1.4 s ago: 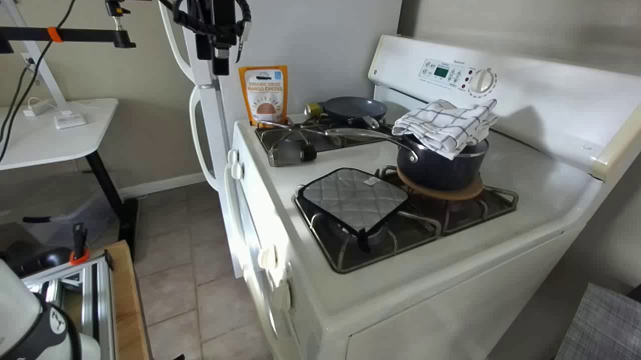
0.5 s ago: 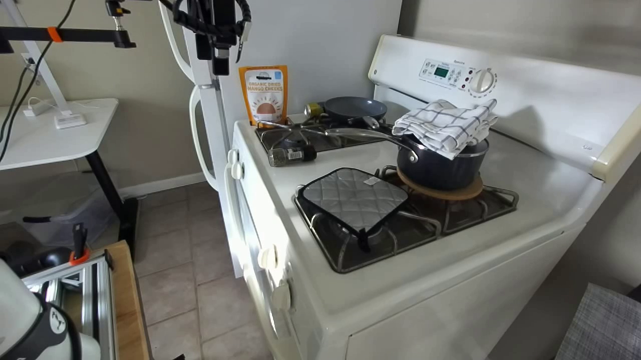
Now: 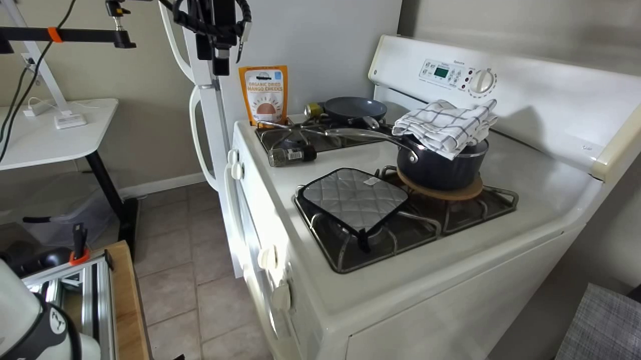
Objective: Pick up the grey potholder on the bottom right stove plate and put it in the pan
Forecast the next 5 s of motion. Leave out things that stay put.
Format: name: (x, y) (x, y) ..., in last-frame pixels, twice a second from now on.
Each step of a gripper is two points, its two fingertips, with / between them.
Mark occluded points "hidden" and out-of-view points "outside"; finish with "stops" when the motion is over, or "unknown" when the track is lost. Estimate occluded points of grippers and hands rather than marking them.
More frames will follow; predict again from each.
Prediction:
gripper: (221, 75)/(205, 61) (228, 91)/(212, 73) (242, 137)/(223, 110) (241, 134)/(223, 105) (252, 122)/(231, 91) (274, 157)/(254, 115) (317, 177)/(293, 134) (328, 204)/(295, 157) (344, 223)/(314, 175) (349, 227)/(319, 180) (362, 237)/(328, 191)

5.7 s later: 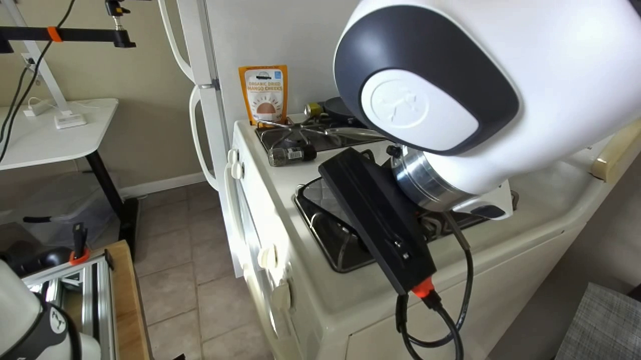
gripper: (371, 243)/(343, 199) (375, 244)/(350, 205) (369, 236)/(348, 203) (357, 223)/(352, 215) (366, 213)/(362, 206) (364, 213)/(359, 207) (353, 203)/(349, 197) (366, 191)/(361, 184) (363, 159)/(353, 148) (366, 215)/(340, 171) (370, 258)/(347, 204)

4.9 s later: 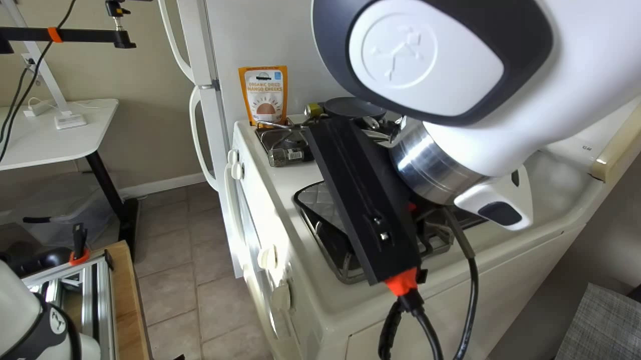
grey quilted potholder: (350, 203) (350, 203) (348, 200) (352, 194) (351, 169) (353, 123) (355, 120) (339, 52) (359, 45) (368, 35) (358, 29)
gripper: (367, 255)/(343, 201) (374, 244)/(359, 203) (366, 223)/(363, 215) (377, 216)/(376, 215) (363, 151)/(363, 150) (362, 84)/(361, 83) (362, 80)/(361, 79) (342, 2)/(341, 2) (362, 1)/(361, 1) outside outside

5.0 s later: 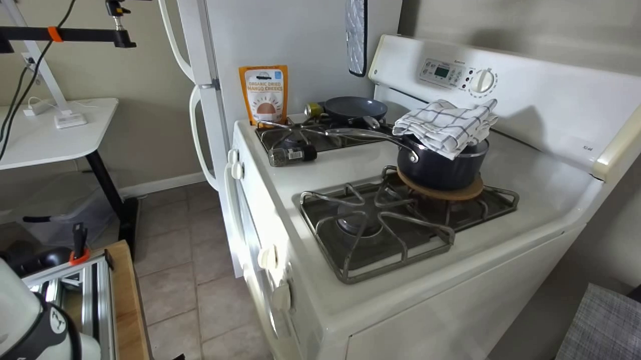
grey quilted potholder: (358, 29) (359, 30) (362, 38) (367, 59) (374, 66) (378, 70) (375, 77) (366, 80) (359, 87) (355, 92) (352, 96)
gripper: outside outside (366, 13)/(365, 14) (370, 38)/(370, 38) (378, 42)/(377, 42) (384, 47)/(383, 48) (380, 55)/(380, 55) (370, 60)/(370, 60) (353, 71)/(353, 72) (358, 71)/(358, 71) (356, 77)/(353, 81)

